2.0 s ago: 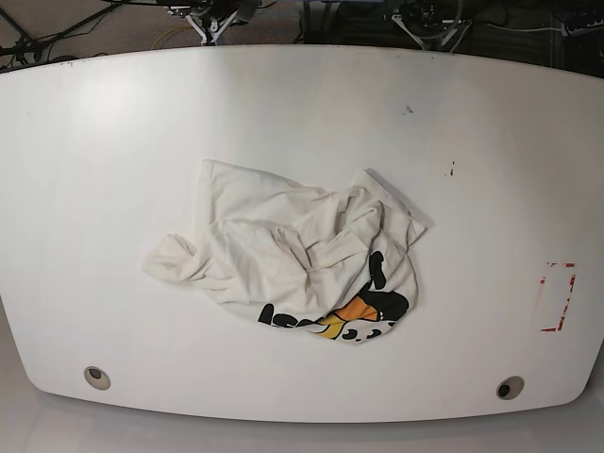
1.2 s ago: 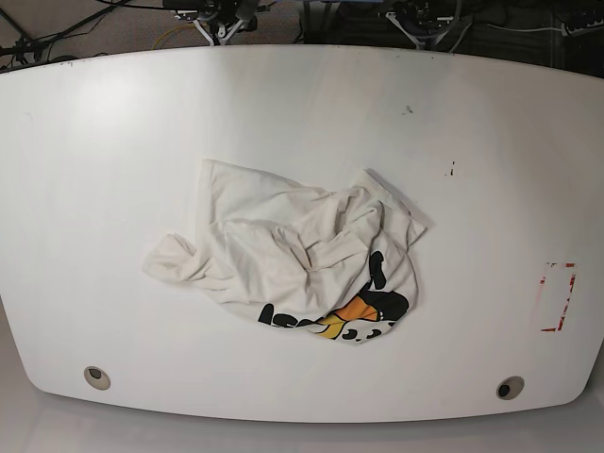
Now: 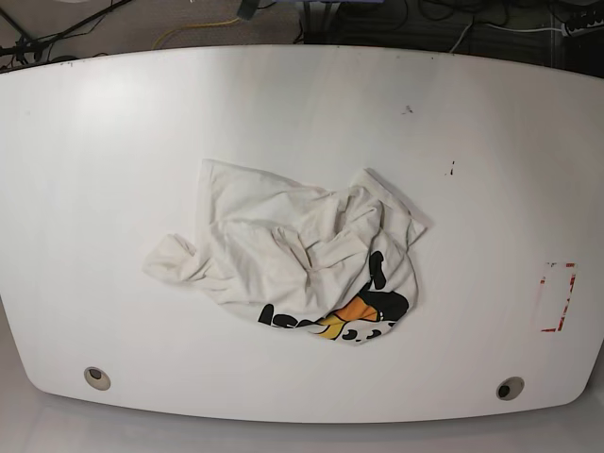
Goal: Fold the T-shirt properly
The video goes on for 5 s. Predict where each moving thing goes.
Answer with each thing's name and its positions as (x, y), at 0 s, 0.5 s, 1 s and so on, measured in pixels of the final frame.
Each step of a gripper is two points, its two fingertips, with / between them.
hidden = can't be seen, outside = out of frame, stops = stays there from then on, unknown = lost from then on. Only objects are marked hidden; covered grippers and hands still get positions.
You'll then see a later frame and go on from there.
white printed T-shirt: (298, 252) (298, 252) (298, 252) (298, 252) (298, 252) (298, 252) (298, 252) (298, 253) (298, 254) (296, 277) (282, 294)
robot's left gripper: outside outside (473, 0)/outside (476, 37)/(440, 27) (480, 49)/(431, 37) (483, 70)/(434, 59) (490, 77)/(440, 67) (492, 94)/(443, 83) (455, 124)/(404, 110) (383, 176)/(335, 154) (316, 190)/(275, 164)
robot's right gripper: outside outside outside (179, 75)/(168, 77) (204, 154)/(183, 164) (261, 205)/(237, 226) (278, 232)/(257, 254) (270, 250)/(268, 252) (258, 295)/(256, 297) (223, 396)/(221, 398) outside

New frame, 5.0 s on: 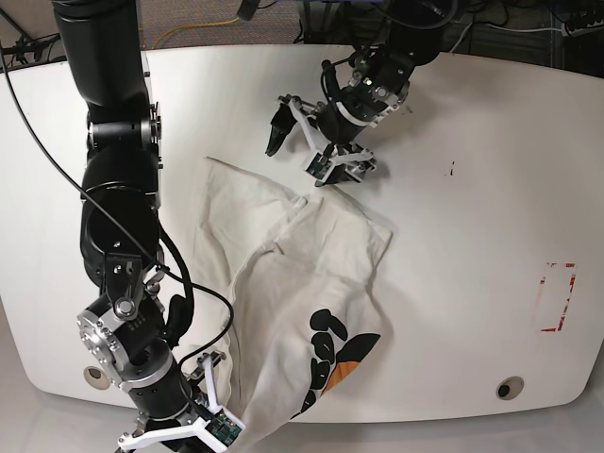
white printed T-shirt: (282, 294) (276, 298) (271, 304) (270, 306) (270, 305) (270, 304) (270, 305) (285, 305) (320, 297) (352, 282) (351, 277)
robot's left gripper: (316, 190)/(275, 164) (271, 207)/(232, 182) (245, 204)/(243, 203) (301, 212)/(301, 212) (305, 198)/(294, 191) (260, 215)/(229, 188) (254, 236)/(225, 209) (252, 223)/(250, 221) (388, 221)/(386, 220) (472, 215)/(446, 201) (473, 186)/(440, 176)
robot's right gripper: outside outside (191, 451)/outside (191, 451)/outside (194, 449)/(192, 451) (193, 439)/(191, 441) (193, 439)/(190, 441) (194, 439)/(192, 441) (196, 433)/(194, 435) (218, 410)/(216, 412) (220, 402)/(218, 405)

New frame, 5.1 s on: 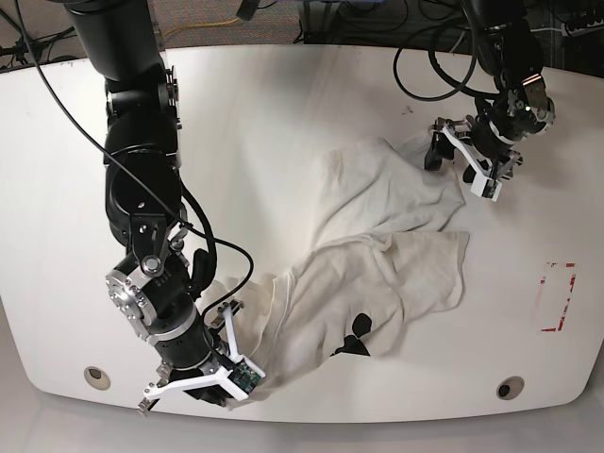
white printed T-shirt: (351, 276) (351, 276) (351, 276) (357, 283) (378, 310) (386, 359) (352, 326) (325, 295) (312, 274) (307, 275) (303, 275)
robot's left gripper: (465, 183)/(432, 173) (456, 189)/(425, 181) (435, 186)/(434, 186) (493, 205)/(493, 205) (551, 286)/(550, 286) outside (590, 337)/(588, 337) (554, 224)/(553, 223) (514, 191)/(488, 178) (493, 207)/(459, 203) (470, 213)/(458, 212)
robot's right gripper: (219, 402)/(217, 405) (220, 398)/(218, 400) (220, 398)/(218, 400) (193, 416)/(191, 418) outside outside outside (120, 298)/(118, 299) (125, 247)/(123, 247) (128, 243)/(125, 243) (117, 235)/(114, 235)

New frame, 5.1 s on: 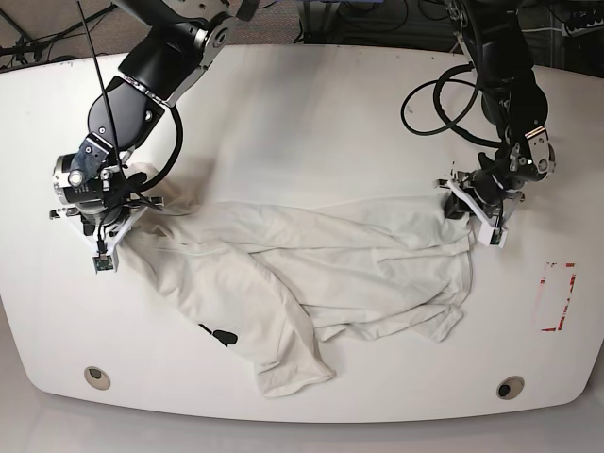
white printed T-shirt: (302, 276) (298, 272) (300, 267) (305, 263) (306, 262) (301, 254) (288, 238) (275, 287) (325, 358) (349, 389) (326, 364)
robot's left gripper: (459, 220)/(453, 220) (470, 224)/(469, 223) (478, 216)/(476, 216) (480, 202)/(478, 202) (480, 196)/(478, 196) (479, 188)/(477, 188) (480, 233)/(478, 232) (508, 319)/(506, 318) (552, 410)/(550, 409) outside (581, 450)/(579, 449)
robot's right gripper: (117, 232)/(114, 232) (112, 229)/(104, 227) (87, 212)/(81, 207) (113, 198)/(97, 187) (137, 189)/(124, 179) (146, 177)/(145, 176) (95, 199)/(94, 199) (86, 303)/(85, 303) (80, 411)/(79, 411) outside (50, 378)/(49, 378)

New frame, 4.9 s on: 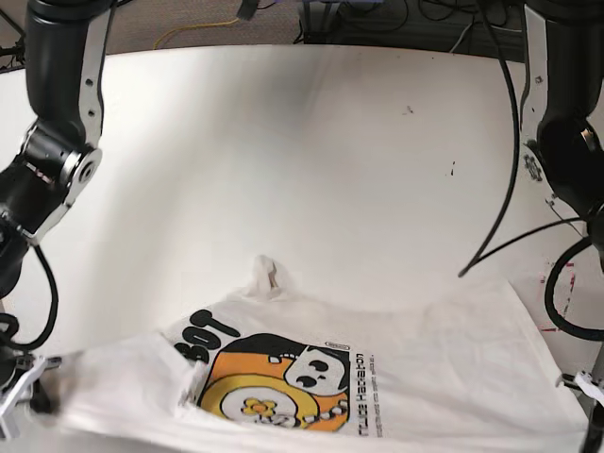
white printed T-shirt: (335, 382) (288, 290) (284, 230) (294, 205) (295, 200) (295, 199) (295, 199) (295, 199) (295, 199) (295, 199) (312, 194)
robot's left gripper: outside (530, 335)/(528, 334) (520, 192)/(519, 191) (533, 136)/(528, 134) (542, 135)/(520, 124) (540, 189)/(514, 178) (556, 218)/(528, 211) (552, 223)/(524, 219) (522, 220)/(494, 213) (445, 184)/(418, 172) (473, 160)/(449, 146)
robot's right gripper: (39, 418)/(37, 418) (66, 274)/(64, 274) (85, 174)/(84, 174) (106, 138)/(104, 137) (111, 130)/(84, 128) (94, 189)/(62, 188) (111, 267)/(78, 266) (131, 309)/(103, 300) (138, 307)/(111, 299) (139, 294)/(112, 286) (131, 295)/(102, 288)

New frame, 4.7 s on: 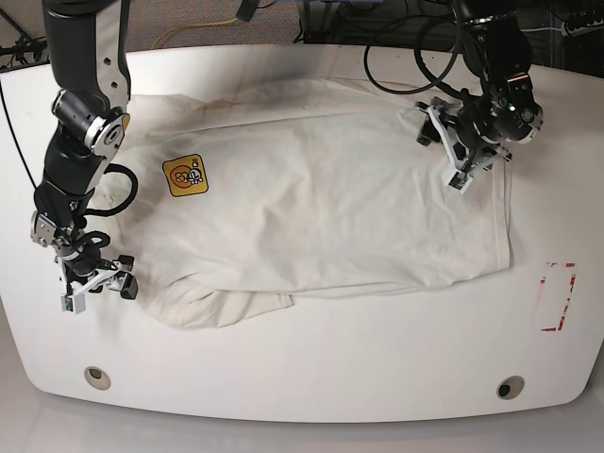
white printed T-shirt: (295, 199) (323, 191) (323, 191) (323, 191) (323, 191) (326, 192) (326, 192) (326, 192) (329, 256) (332, 321) (335, 385)
robot's left gripper: (449, 161)/(424, 148) (484, 159)/(459, 145) (506, 187)/(479, 174) (547, 208)/(518, 200) (575, 227)/(535, 234) (558, 235)/(521, 248) (541, 239)/(504, 247) (515, 244)/(509, 245) (524, 272)/(523, 272) (549, 330)/(547, 330) (595, 419)/(594, 419)
robot's right gripper: (130, 298)/(102, 291) (146, 287)/(116, 281) (165, 278)/(135, 274) (188, 283)/(158, 278) (183, 286)/(179, 285) (182, 288)/(178, 287) (182, 288)/(178, 287) (180, 286)/(178, 286) (159, 300)/(157, 300) (147, 368)/(145, 369) outside

